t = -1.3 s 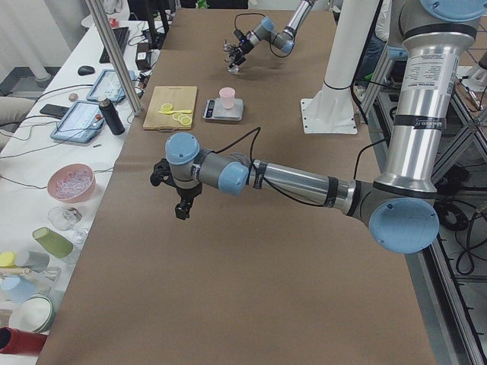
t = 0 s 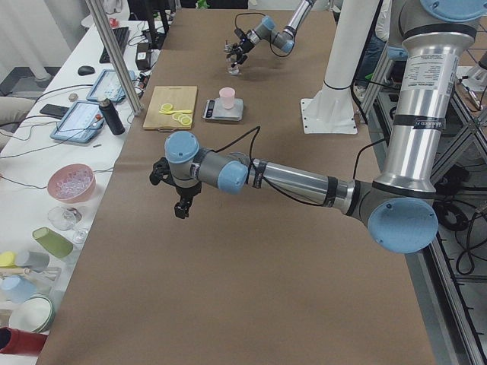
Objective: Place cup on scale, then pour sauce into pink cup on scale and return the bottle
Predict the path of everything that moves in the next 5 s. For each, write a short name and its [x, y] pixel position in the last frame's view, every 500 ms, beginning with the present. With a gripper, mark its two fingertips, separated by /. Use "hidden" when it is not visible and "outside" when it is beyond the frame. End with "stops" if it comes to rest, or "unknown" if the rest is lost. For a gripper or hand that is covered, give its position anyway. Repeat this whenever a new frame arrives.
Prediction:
robot's left gripper: [186, 215]/[198, 194] [186, 215]/[198, 193] [186, 215]/[198, 193] [187, 216]/[198, 194] [187, 216]/[198, 194] [186, 215]/[198, 193] [187, 216]/[198, 194] [187, 217]/[199, 195] [185, 220]/[197, 198] [192, 242]/[205, 218] [201, 254]/[211, 228]
robot's right gripper: [232, 67]/[226, 60] [233, 66]/[228, 58] [234, 66]/[230, 59] [236, 67]/[231, 60] [240, 66]/[236, 58] [247, 62]/[242, 54] [250, 52]/[245, 44] [241, 41]/[238, 34] [225, 27]/[224, 22] [219, 17]/[220, 12] [224, 8]/[225, 1]

